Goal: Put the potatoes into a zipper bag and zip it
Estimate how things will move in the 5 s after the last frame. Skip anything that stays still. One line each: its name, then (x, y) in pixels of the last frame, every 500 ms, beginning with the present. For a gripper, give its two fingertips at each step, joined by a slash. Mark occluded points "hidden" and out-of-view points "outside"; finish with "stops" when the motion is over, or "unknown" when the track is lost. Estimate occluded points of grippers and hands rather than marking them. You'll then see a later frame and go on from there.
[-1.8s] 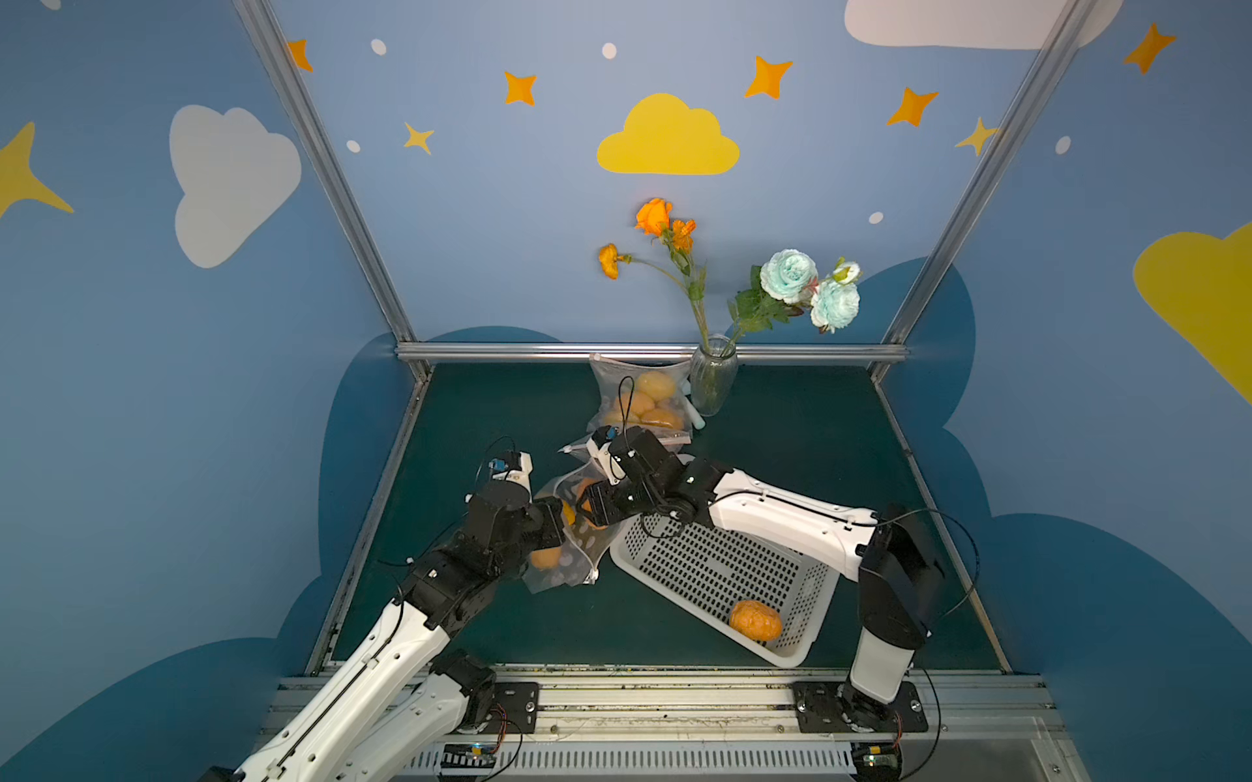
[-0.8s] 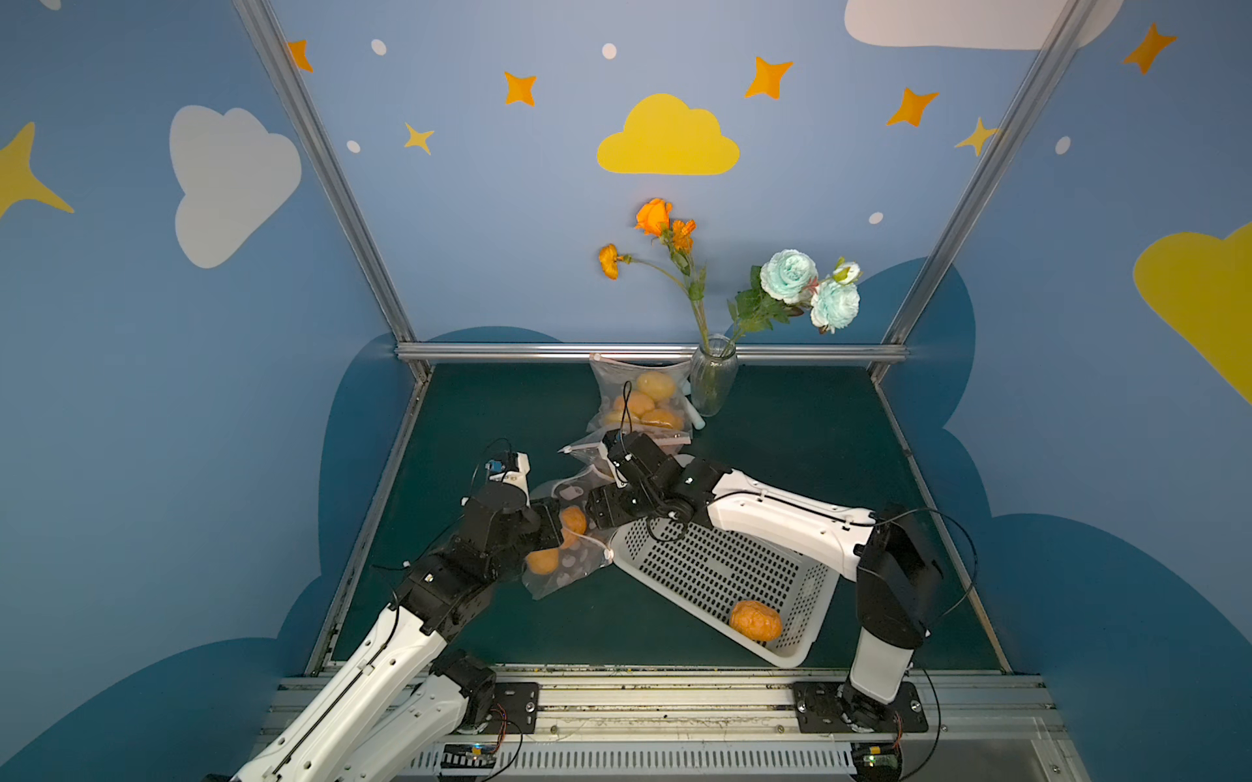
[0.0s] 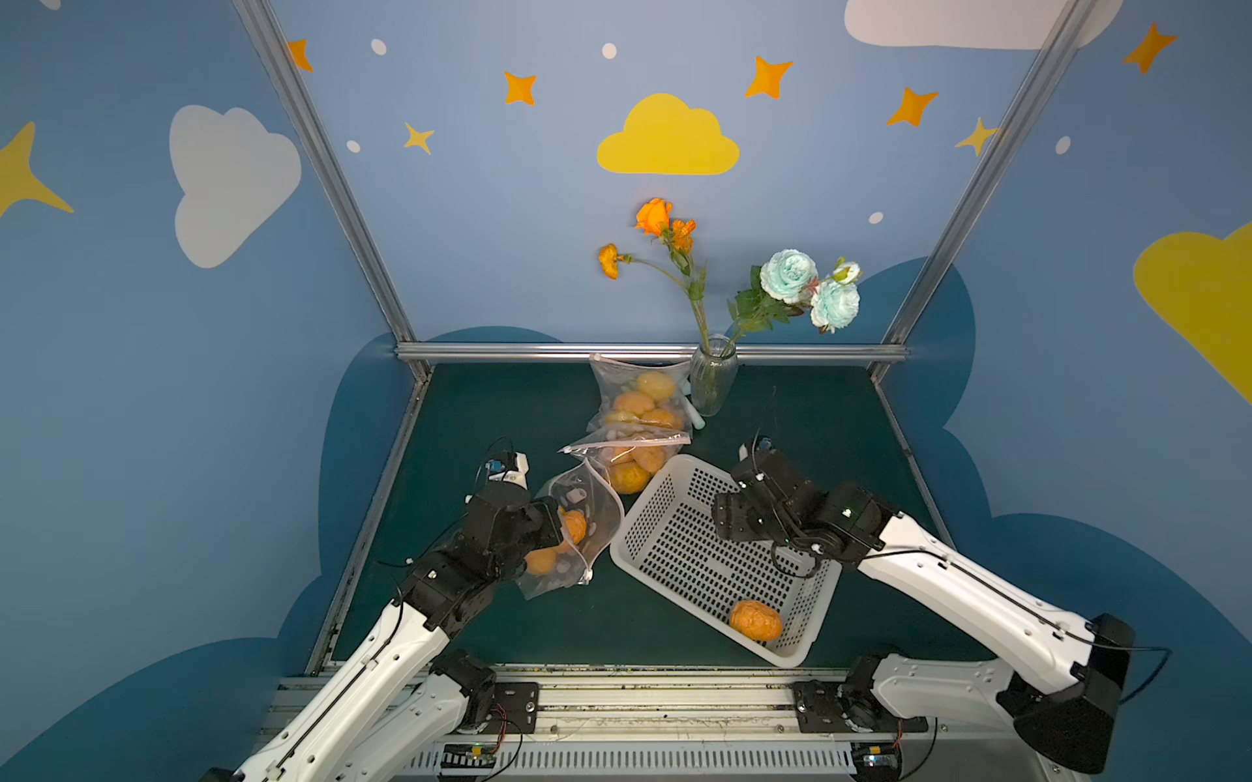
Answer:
large orange potato: (755, 620) (755, 620) (743, 620) (748, 619) (752, 618) (741, 590) (703, 531) (642, 507) (588, 510) (590, 519) (590, 525)
right gripper: (718, 500)/(720, 534) (751, 592)/(753, 628) (736, 596)/(728, 630) (738, 596)/(733, 628) (740, 596)/(737, 626) (730, 569)/(727, 597) (691, 520)/(691, 546) (629, 499)/(634, 525) (573, 500)/(582, 526) (574, 500)/(585, 528) (595, 499)/(603, 530)

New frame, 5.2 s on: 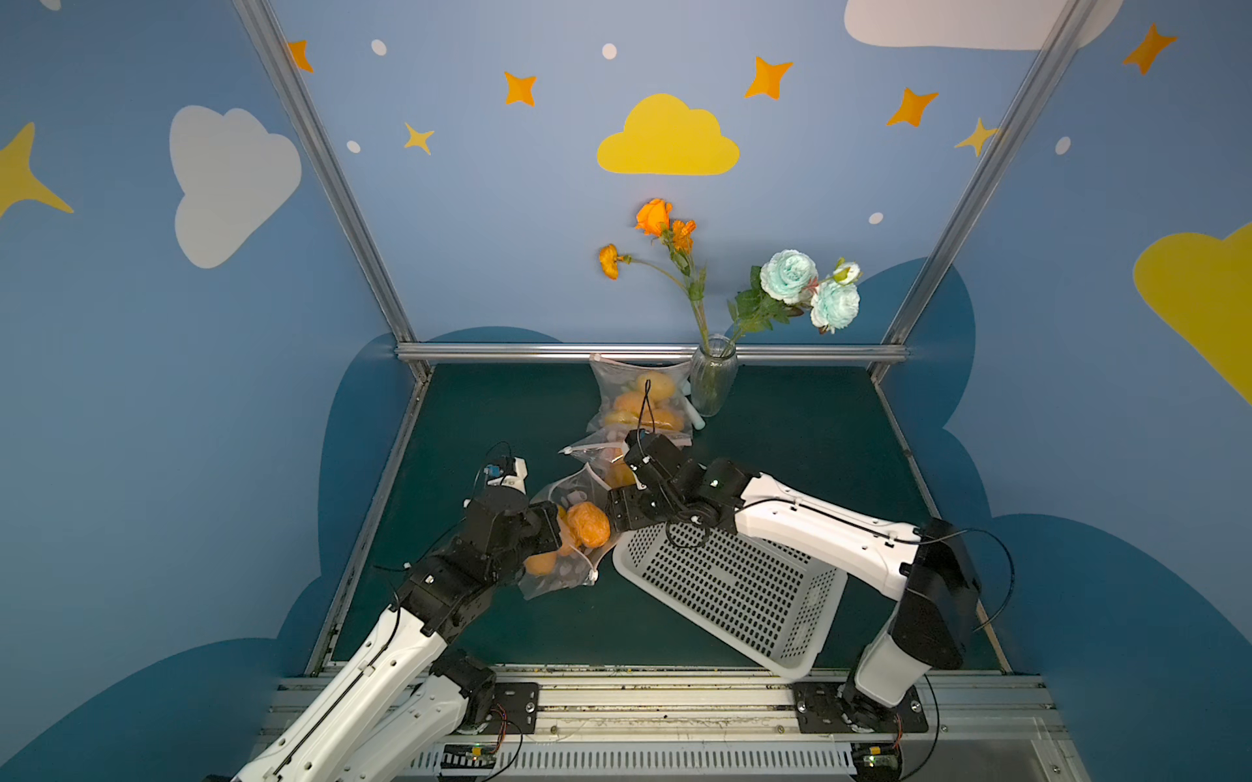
clear zipper bag: (567, 532) (569, 526) (572, 514) (577, 502) (565, 502) stops
large orange potato: (587, 524) (583, 515) (581, 502) stops
orange potato: (563, 524) (560, 518) (557, 506) (561, 490) (542, 489) stops
orange potato: (540, 561) (543, 560) (558, 553) (585, 539) stops
right gripper: (610, 499)/(616, 530) (609, 488)/(615, 517) (600, 477)/(609, 506) (584, 467)/(599, 496) (581, 481)/(599, 506) (585, 507)/(596, 528) (590, 532)/(594, 549) (592, 545)/(591, 559) (588, 526)/(582, 545) (586, 515)/(579, 533) (589, 516)/(585, 522)

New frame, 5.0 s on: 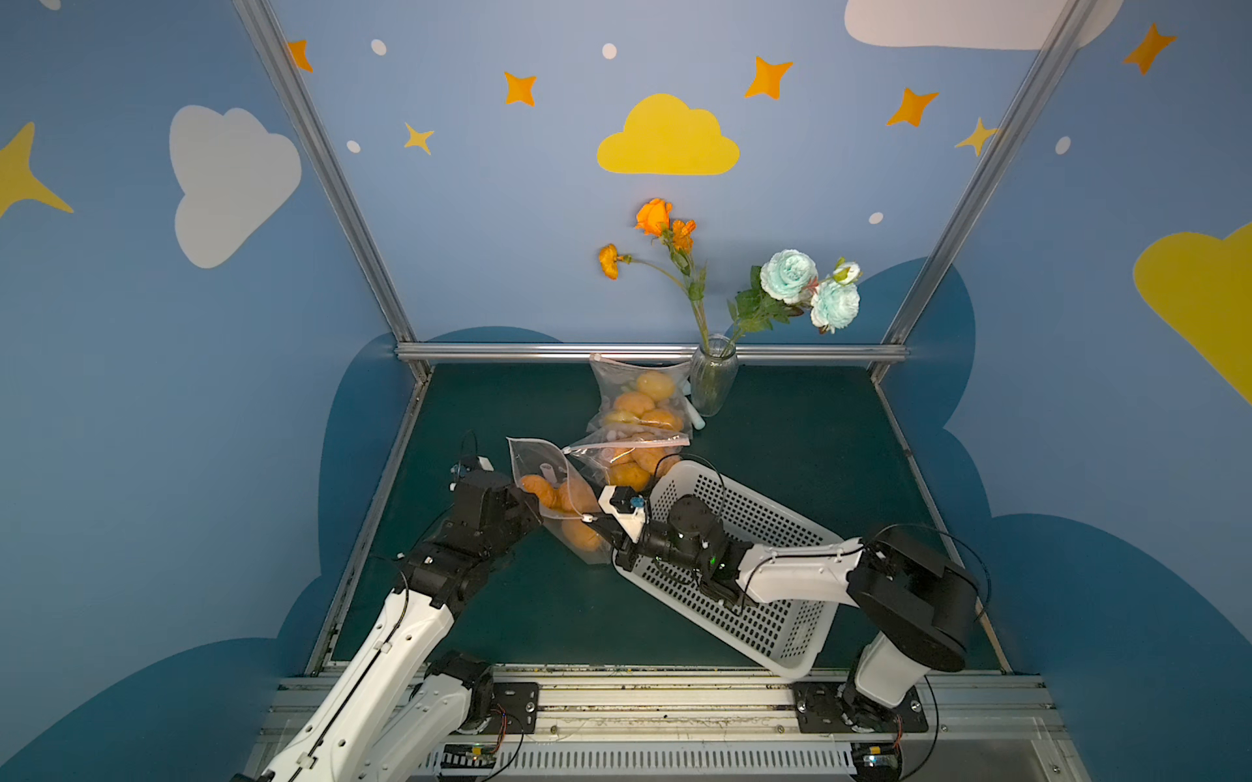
orange potato: (583, 534) (581, 534) (581, 534) (581, 534) (581, 534) (581, 534) (583, 532) (596, 528) (608, 530) (603, 528) (593, 525)
left gripper: (536, 504)/(538, 518) (565, 495)/(560, 522) (573, 500)/(571, 522) (571, 505)/(571, 518) (571, 508)/(571, 515) (569, 508)/(569, 514) (564, 503)/(565, 509) (545, 485)/(546, 491) (527, 473)/(527, 479) (514, 475)/(514, 481) (509, 465)/(509, 471)
right gripper: (589, 516)/(585, 522) (585, 510)/(581, 516) (579, 506)/(575, 512) (577, 506)/(573, 512) (575, 508)/(571, 514) (573, 508)/(571, 514) (585, 509)/(583, 515) (614, 502)/(612, 508) (633, 489)/(632, 494) (629, 485)/(627, 491) (622, 465)/(621, 471)

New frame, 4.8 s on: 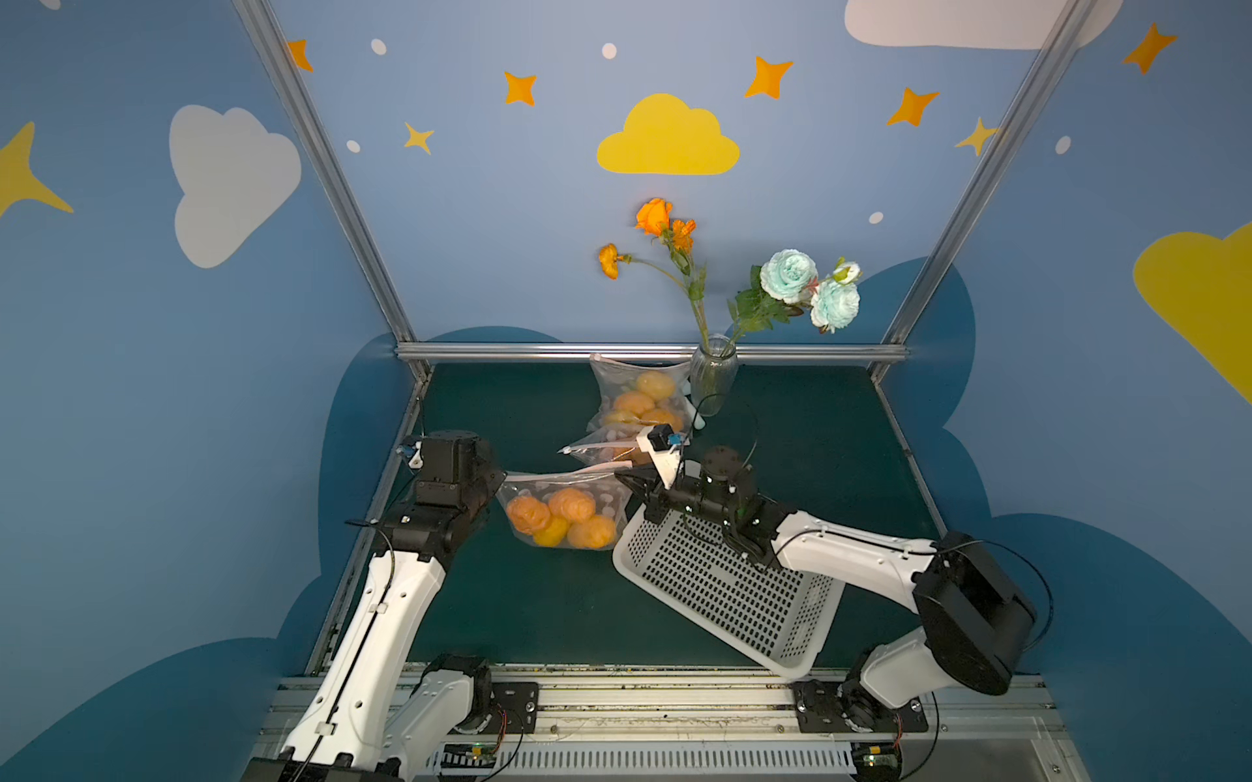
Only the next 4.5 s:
clear zipper bag: (563, 508) (577, 489) (581, 475) stops
large orange potato: (573, 504) (581, 485) stops
orange potato: (528, 514) (542, 489) (548, 479) stops
left gripper: (501, 475)/(501, 481) (524, 446)/(524, 452) (540, 404)/(519, 431) (511, 429)/(495, 453) (489, 473)/(501, 499) (489, 477)/(503, 499) (506, 475)/(514, 499) (518, 482)/(523, 505) stops
right gripper: (618, 471)/(616, 477) (630, 452)/(630, 457) (643, 432)/(649, 453) (750, 408)/(751, 445) (860, 460)/(849, 488) (819, 474)/(812, 502) (799, 477)/(797, 502) stops

